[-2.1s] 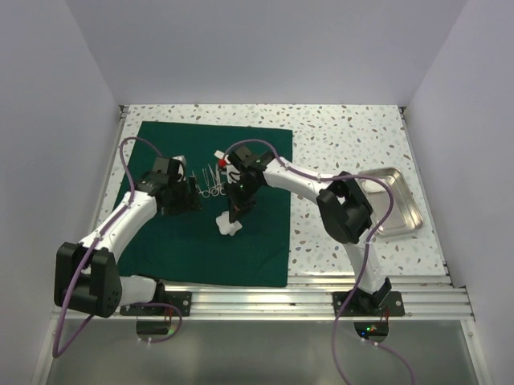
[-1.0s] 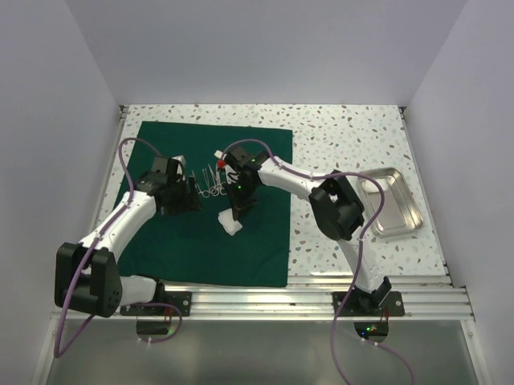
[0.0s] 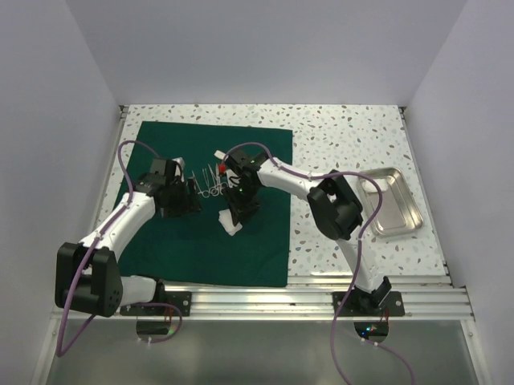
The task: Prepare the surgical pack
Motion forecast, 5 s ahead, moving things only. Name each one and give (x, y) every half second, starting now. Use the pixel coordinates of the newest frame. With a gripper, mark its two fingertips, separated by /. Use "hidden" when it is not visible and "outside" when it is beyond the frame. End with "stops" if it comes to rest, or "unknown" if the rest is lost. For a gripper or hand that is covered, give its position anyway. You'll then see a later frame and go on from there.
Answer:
white gauze pad: (230, 222) (229, 222) (228, 222) (232, 216) (241, 205) (252, 193) (242, 189) (236, 190) stops
robot's left gripper: (182, 214)/(201, 210) (182, 215)/(200, 210) (184, 215)/(203, 210) (199, 209)/(215, 204) (209, 210)/(223, 204) (218, 207)/(229, 200) (227, 198)/(236, 185) (235, 197)/(242, 180) (238, 200)/(242, 180) (238, 198)/(241, 182) (238, 190)/(238, 190)
robot's right gripper: (235, 224)/(242, 222) (235, 229)/(241, 226) (237, 227)/(237, 227) (237, 221)/(237, 221) (247, 209)/(247, 209) (256, 197)/(256, 197) (247, 193)/(247, 193) (241, 191)/(241, 191) (237, 190)/(237, 190) (237, 195)/(237, 195) (238, 196)/(238, 196)

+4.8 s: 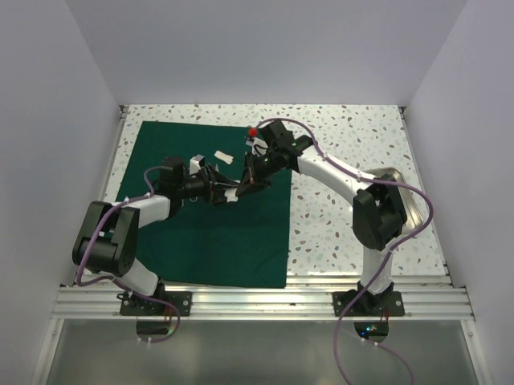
white gauze pad: (232, 191) (234, 188) (239, 179) (240, 176) (240, 176) (258, 175) (290, 175) (367, 180) (373, 182) stops
robot's left gripper: (238, 195)/(240, 185) (238, 190)/(238, 190) (241, 179)/(241, 179) (243, 174)/(243, 174) (243, 175)/(243, 175) (242, 181)/(243, 176) (227, 186)/(236, 176) (222, 195)/(233, 186) stops
robot's right gripper: (237, 195)/(237, 195) (239, 194)/(249, 198) (235, 177)/(249, 190) (235, 170)/(245, 183) (238, 167)/(242, 172) (241, 171)/(241, 171) (291, 165)/(291, 165) (374, 177)/(374, 177) (378, 176)/(378, 176) (375, 179)/(376, 181) (387, 177)/(395, 190)

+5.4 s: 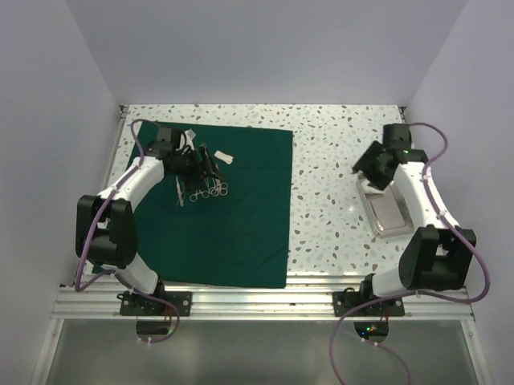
small white packet: (224, 157) (224, 157) (224, 157) (224, 157) (224, 157) (224, 157) (224, 158) (225, 157) (223, 163) (227, 171) (239, 175)
robot's left gripper: (207, 186)/(222, 178) (185, 177)/(201, 172) (188, 166)/(199, 164) (217, 163)/(226, 156) (225, 164)/(231, 157) (227, 164)/(233, 156) (228, 163)/(230, 161) (228, 162)/(228, 162) (222, 170)/(222, 170) (221, 167)/(221, 167) (241, 186)/(241, 186)
robot's right gripper: (355, 173)/(369, 184) (271, 167)/(284, 168) (268, 178)/(279, 178) (271, 187)/(282, 187) (270, 188)/(281, 188) (271, 188)/(282, 188) (271, 189)/(282, 189) (270, 189)/(281, 189) (270, 189)/(281, 189) (259, 187)/(274, 189) (242, 171)/(252, 178)

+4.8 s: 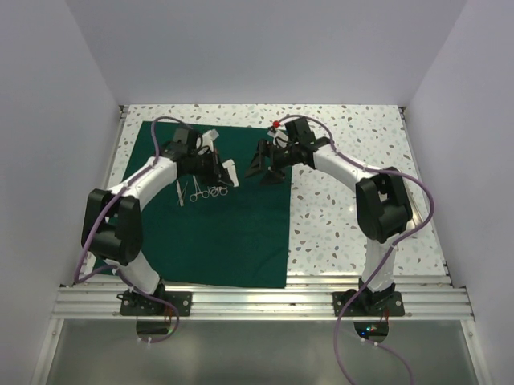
small white packet: (233, 176) (244, 174) (267, 178) (328, 192) (379, 204) stops
robot's left gripper: (233, 184)/(233, 184) (245, 182)/(245, 182) (236, 182)/(243, 179) (215, 183)/(227, 180) (207, 169)/(225, 166) (219, 163)/(227, 163) (219, 161)/(230, 165) (226, 158)/(236, 163) (223, 161)/(233, 166) stops
robot's right gripper: (245, 176)/(259, 184) (242, 173)/(249, 179) (268, 172)/(268, 172) (382, 184)/(382, 184) (379, 190)/(391, 206) (315, 165)/(333, 175) (303, 182)/(321, 191) (301, 183)/(319, 192) stops

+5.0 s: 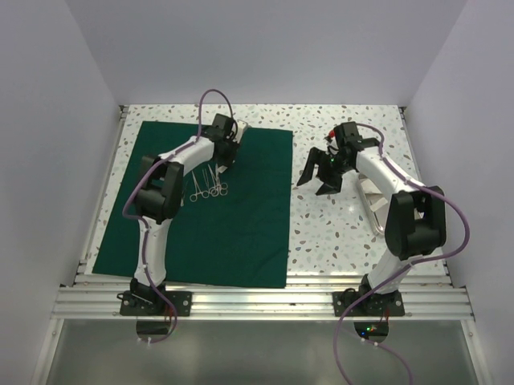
small white packet: (226, 166) (226, 168) (232, 167) (238, 178) (239, 177) (257, 182) (295, 187) (382, 194) (387, 215) (385, 219) hidden
robot's left gripper: (226, 163)/(230, 165) (227, 165)/(230, 167) (233, 160)/(237, 161) (239, 176)/(243, 176) (241, 174)/(245, 175) (241, 174)/(247, 175) (216, 165)/(230, 165) (181, 185)/(198, 181) (170, 193)/(187, 189) (173, 195)/(183, 193) (181, 196)/(185, 195)
robot's right gripper: (298, 185)/(316, 193) (292, 181)/(310, 189) (264, 170)/(277, 180) (248, 162)/(258, 170) (242, 169)/(249, 175) (242, 171)/(242, 171) (303, 175)/(303, 175) (387, 192)/(387, 192) (392, 202)/(402, 208) (324, 171)/(346, 176) (278, 184)/(300, 184)

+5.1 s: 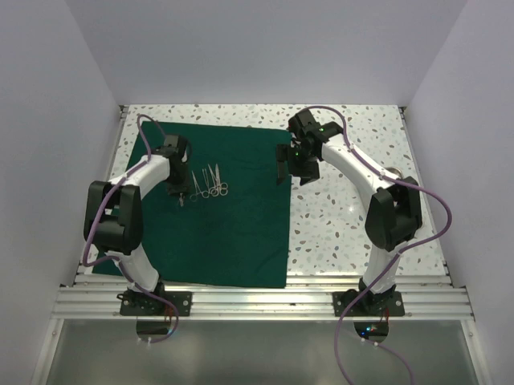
thin metal tweezers: (182, 194) (183, 194) (186, 193) (187, 192) (187, 194) (196, 195) (211, 197) (222, 197) (232, 197) hidden hidden
robot's left gripper: (181, 196)/(185, 195) (181, 191)/(186, 190) (183, 185)/(188, 185) (184, 184)/(191, 183) (187, 189)/(191, 189) (192, 188)/(192, 188) (220, 191)/(220, 191) (225, 188)/(225, 188) (223, 185)/(229, 183) (178, 178)/(192, 174) (170, 186)/(186, 181)
robot's right gripper: (278, 184)/(300, 184) (277, 186)/(298, 186) (275, 187)/(296, 187) (272, 190)/(293, 190) (270, 189)/(291, 189) (249, 182)/(269, 184) (223, 165)/(236, 172) (219, 182)/(228, 186) (229, 185)/(229, 185) (353, 177)/(353, 177) (382, 190)/(382, 190)

